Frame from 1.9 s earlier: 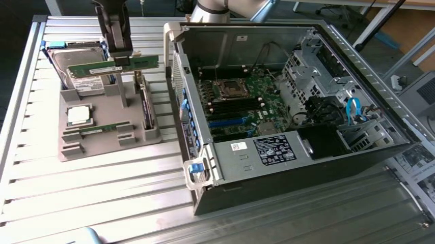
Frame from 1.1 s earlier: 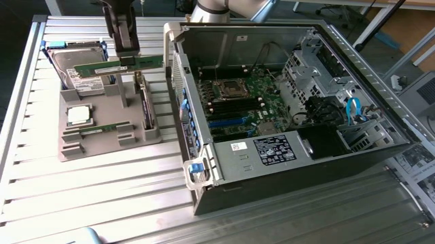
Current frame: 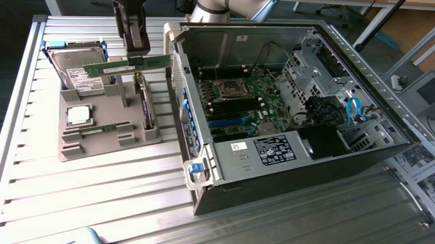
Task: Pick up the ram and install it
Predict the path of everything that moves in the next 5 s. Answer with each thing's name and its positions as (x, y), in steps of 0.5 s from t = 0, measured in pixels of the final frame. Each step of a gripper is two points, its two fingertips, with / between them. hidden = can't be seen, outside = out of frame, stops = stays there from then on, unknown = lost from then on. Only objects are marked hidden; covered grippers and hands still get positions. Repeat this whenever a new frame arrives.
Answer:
green RAM stick: (128, 66) (131, 66) (134, 66) (137, 66) (142, 65) (146, 65) (150, 65) (155, 65) (158, 65) (161, 65) (165, 64)
gripper: (134, 60)/(135, 61) (138, 60)/(138, 61) (140, 59)/(141, 60) (143, 59)/(144, 60) (147, 59)/(147, 60) (152, 59)/(152, 60) (156, 59)/(156, 60) (161, 59)/(161, 60) (164, 59)/(165, 60) (168, 58)/(168, 59) (171, 58)/(172, 59)

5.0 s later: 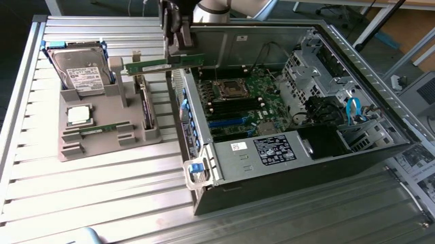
green RAM stick: (165, 64) (169, 64) (172, 64) (174, 64) (179, 64) (182, 64) (185, 64) (187, 64) (189, 64) stops
gripper: (171, 58)/(172, 59) (175, 58)/(175, 59) (178, 58)/(178, 59) (180, 58)/(181, 59) (184, 58)/(184, 59) (187, 58)/(188, 59) (190, 58)/(190, 59) (192, 58)/(193, 59) (194, 58)/(195, 59) stops

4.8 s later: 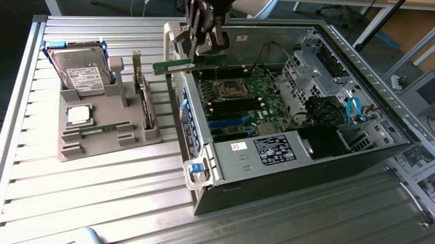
green RAM stick: (190, 64) (194, 64) (199, 64) (204, 64) (210, 63) (216, 63) (220, 63) (224, 63) (227, 63) (231, 63) (234, 63)
gripper: (195, 58)/(196, 59) (198, 58)/(198, 59) (204, 57)/(205, 58) (210, 57)/(210, 58) (215, 57)/(216, 58) (220, 57)/(221, 58) (225, 57)/(225, 57) (229, 56)/(230, 57) (233, 56)/(233, 57) (236, 56)/(237, 57) (240, 56)/(240, 57)

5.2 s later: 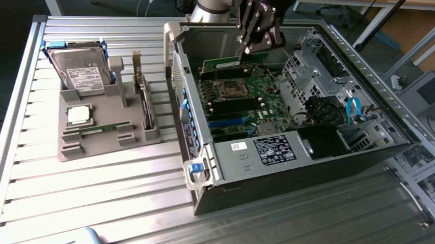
green RAM stick: (236, 62) (239, 62) (242, 62) (245, 62) (248, 62) (251, 62) (254, 62) (258, 62) (262, 62) (266, 62) (270, 61)
gripper: (241, 56)/(242, 57) (244, 56)/(245, 57) (247, 56)/(248, 56) (250, 55)/(251, 56) (253, 55)/(254, 56) (256, 55)/(257, 56) (259, 55)/(260, 56) (264, 55)/(264, 56) (267, 55)/(268, 55) (272, 54)/(272, 55) (275, 54)/(276, 55)

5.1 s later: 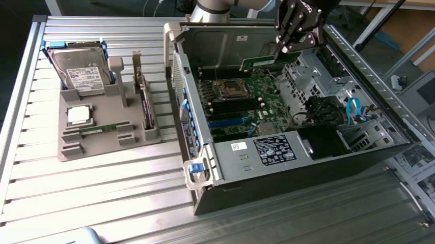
green RAM stick: (271, 61) (274, 61) (277, 61) (280, 61) stops
gripper: (276, 54)/(276, 55) (279, 54)/(279, 55) (283, 54)/(283, 55) (286, 54)/(286, 55) stops

